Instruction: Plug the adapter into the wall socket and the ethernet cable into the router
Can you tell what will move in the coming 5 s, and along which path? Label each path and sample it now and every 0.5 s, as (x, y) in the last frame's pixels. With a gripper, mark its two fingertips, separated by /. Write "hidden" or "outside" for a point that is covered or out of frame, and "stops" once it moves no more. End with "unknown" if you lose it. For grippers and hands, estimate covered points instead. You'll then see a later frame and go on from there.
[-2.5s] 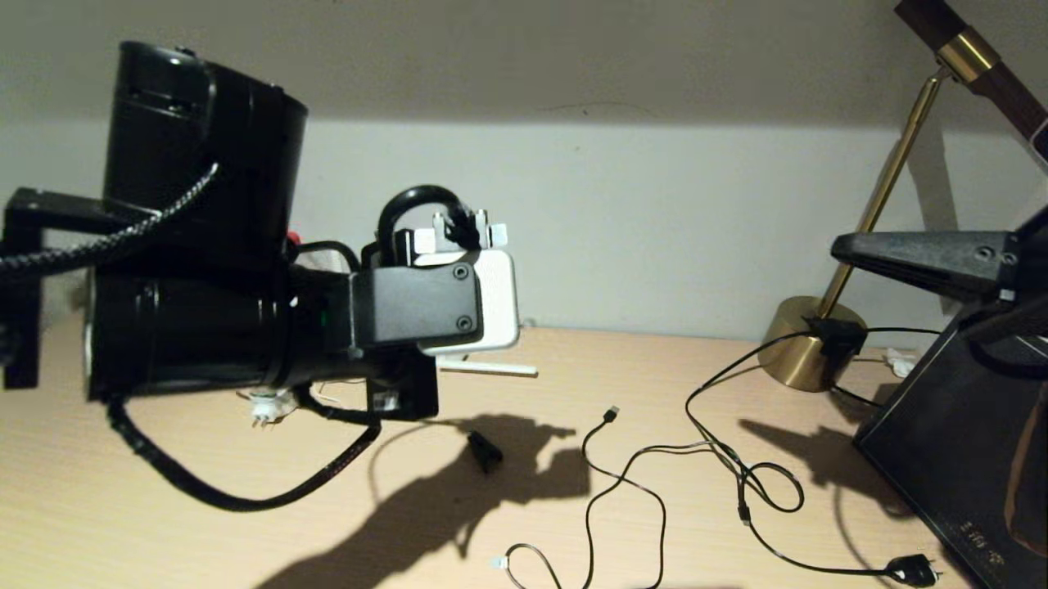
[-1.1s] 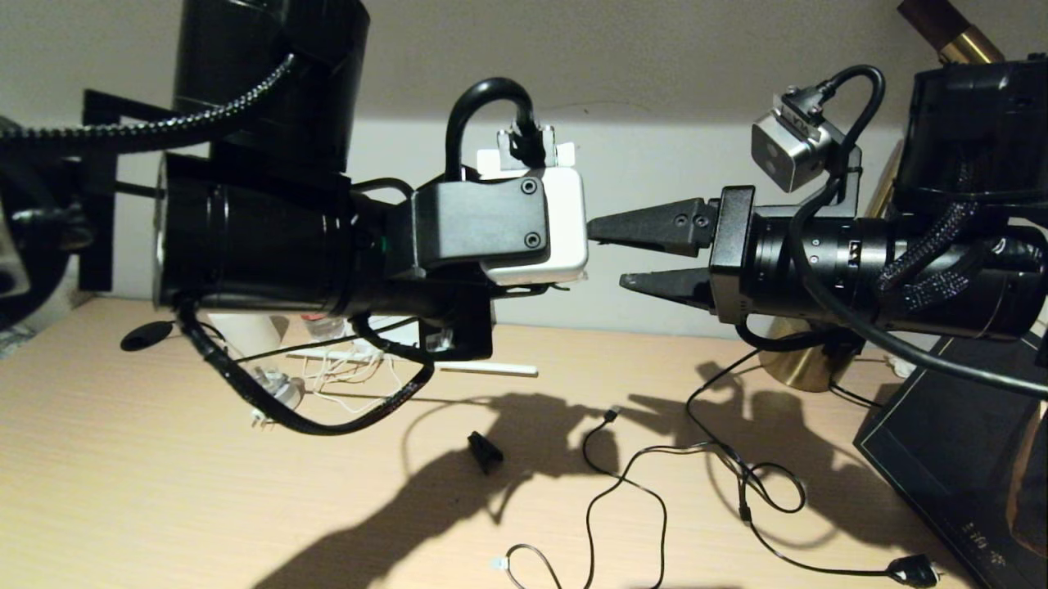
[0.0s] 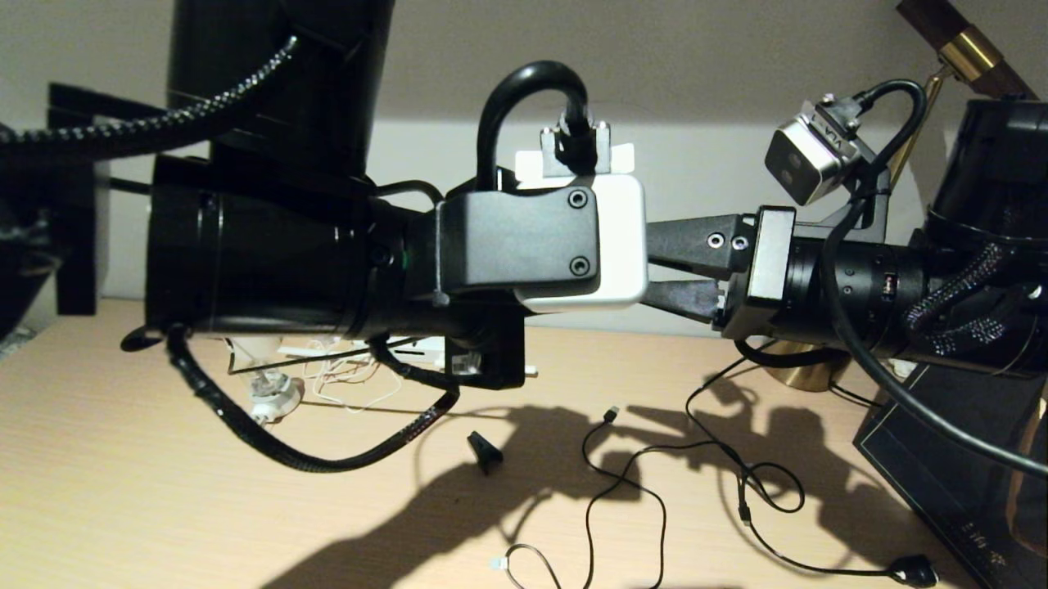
black ethernet cable: (341, 355) (340, 356) (336, 359) (337, 359) (342, 352) (350, 348) (360, 338) (370, 323) (377, 314) stops
robot's left gripper: (574, 272)/(574, 278) (574, 271)/(575, 277) (569, 279)/(569, 285) (572, 276)/(573, 282) (574, 244)/(578, 291) (535, 201)/(553, 313) (531, 136)/(563, 273) (571, 150)/(597, 297) (583, 140)/(603, 292) (598, 143)/(613, 290) (603, 143)/(617, 283)
robot's right gripper: (595, 207)/(620, 262) (591, 222)/(617, 273) (596, 252)/(609, 275) (601, 274)/(603, 277) (604, 276)/(606, 279) (645, 233)/(645, 240) (651, 212)/(650, 223) (638, 190)/(637, 200) (638, 194)/(637, 204) stops

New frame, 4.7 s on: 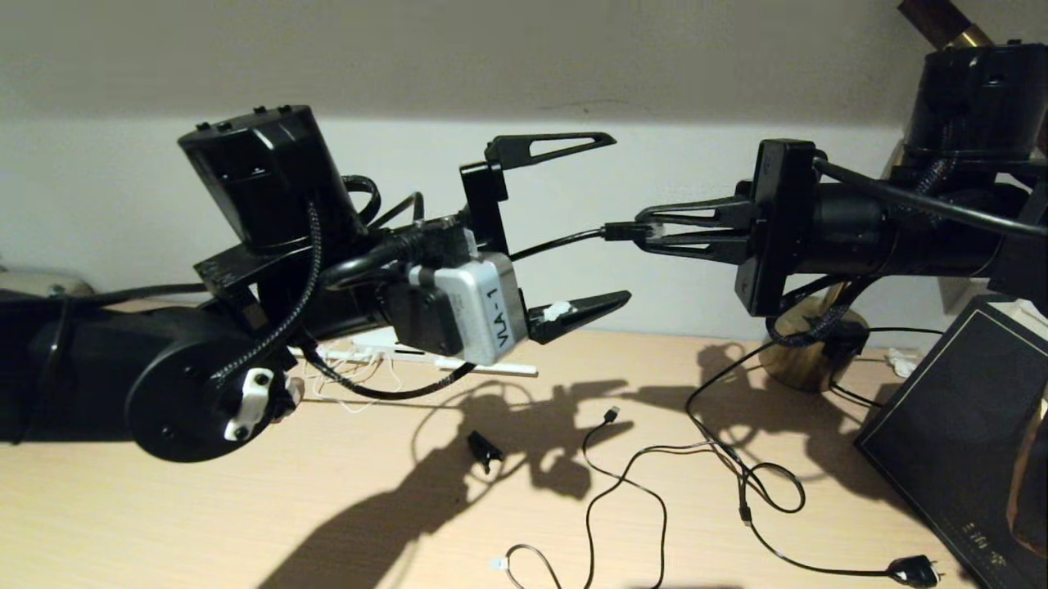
black ethernet cable: (377, 316) (377, 317) (377, 317) (377, 318) (377, 319) (377, 319) (378, 319) (379, 319) (356, 333) (310, 358) (261, 439)
robot's left gripper: (600, 140)/(615, 285) (606, 170)/(615, 265) (613, 225)/(613, 229) (614, 224)/(615, 227) (612, 179)/(619, 255) (609, 161)/(619, 276) (612, 204)/(616, 241) (614, 221)/(614, 229) (614, 233)/(615, 241) (541, 247)/(543, 255) (425, 263)/(430, 267)
robot's right gripper: (638, 199)/(637, 209) (638, 200)/(637, 211) (635, 202)/(634, 213) (634, 202)/(633, 213) (634, 202)/(634, 213) (636, 203)/(635, 214) (639, 204)/(638, 215) (639, 207)/(638, 218) (645, 189)/(641, 228) (753, 152)/(746, 225) (1003, 272)/(1004, 272)

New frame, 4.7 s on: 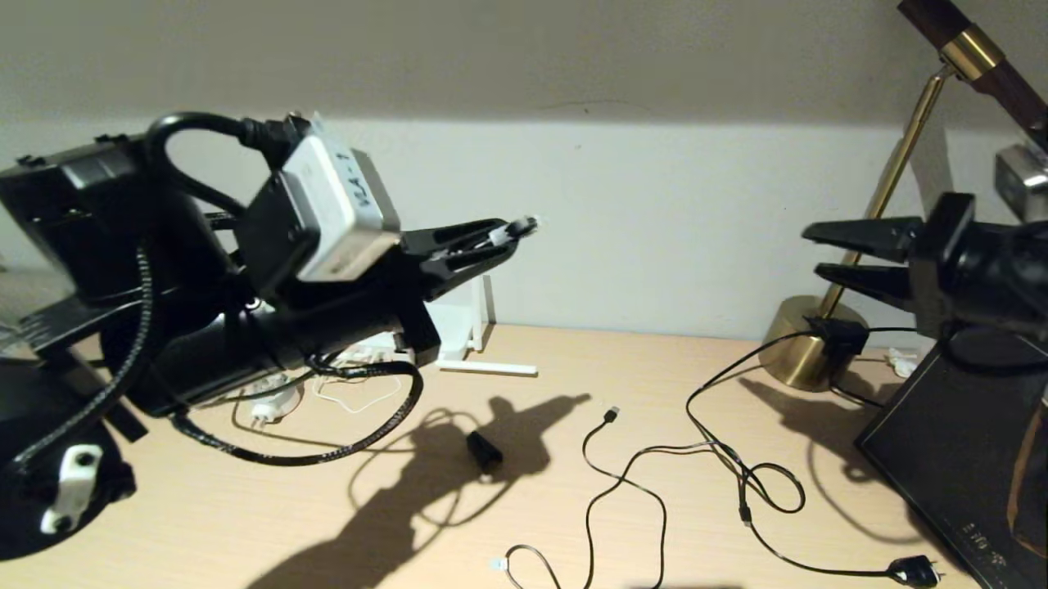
black ethernet cable: (295, 366) (252, 468) (256, 522) (287, 526) (290, 520) (293, 515) (280, 509) (253, 504) (226, 497) (207, 485) (196, 474)
robot's left gripper: (495, 228)/(499, 234) (414, 307)/(419, 310) (415, 367)/(420, 368) (447, 386)/(452, 387) (422, 383)/(427, 384) (435, 343)/(440, 343) (437, 356)/(442, 357) (438, 380)/(443, 381) (450, 403)/(455, 403) (405, 375)/(409, 375) (370, 360)/(374, 361)
robot's right gripper: (812, 205)/(822, 242) outside outside outside outside outside outside outside outside stops

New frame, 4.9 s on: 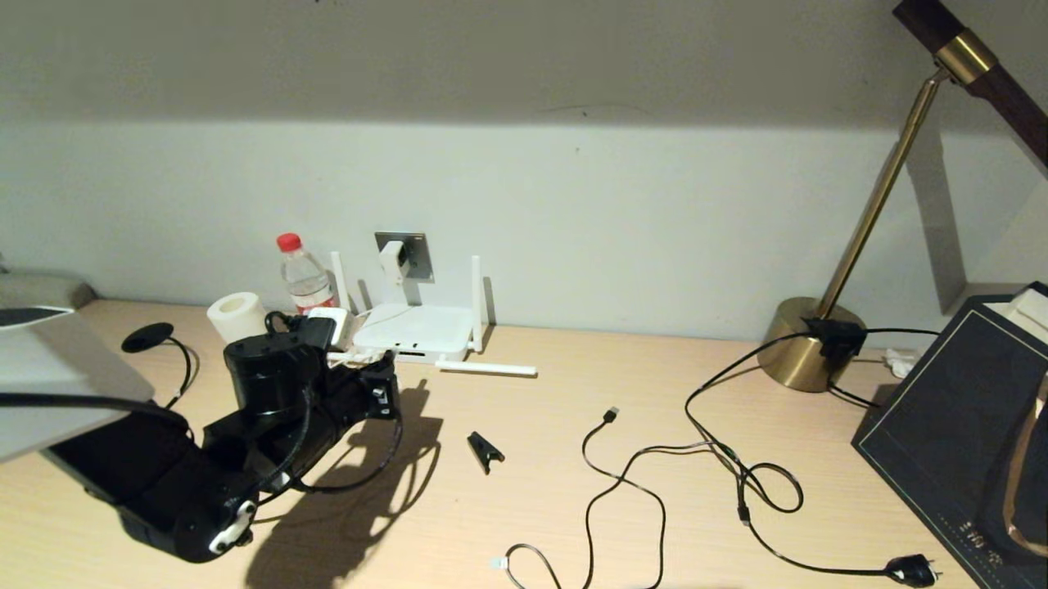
black ethernet cable: (196, 474) (195, 474) (191, 481) (188, 501) (203, 502) (210, 501) (210, 501) (212, 501) (216, 500) stops
robot's left gripper: (371, 362)/(375, 363) (372, 355)/(375, 355) (372, 352)/(376, 352) (380, 356)/(384, 356) (388, 361)/(391, 361) stops

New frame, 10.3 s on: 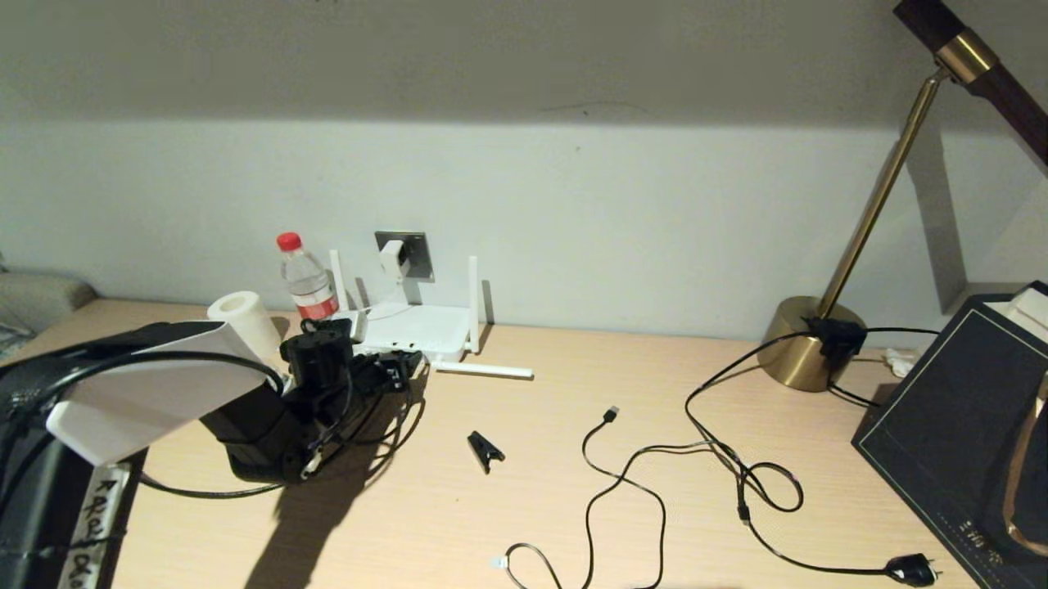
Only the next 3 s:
robot's left gripper: (369, 354)/(411, 352) (369, 351)/(422, 350) (363, 316)/(413, 316) (321, 286)/(323, 287) outside outside outside

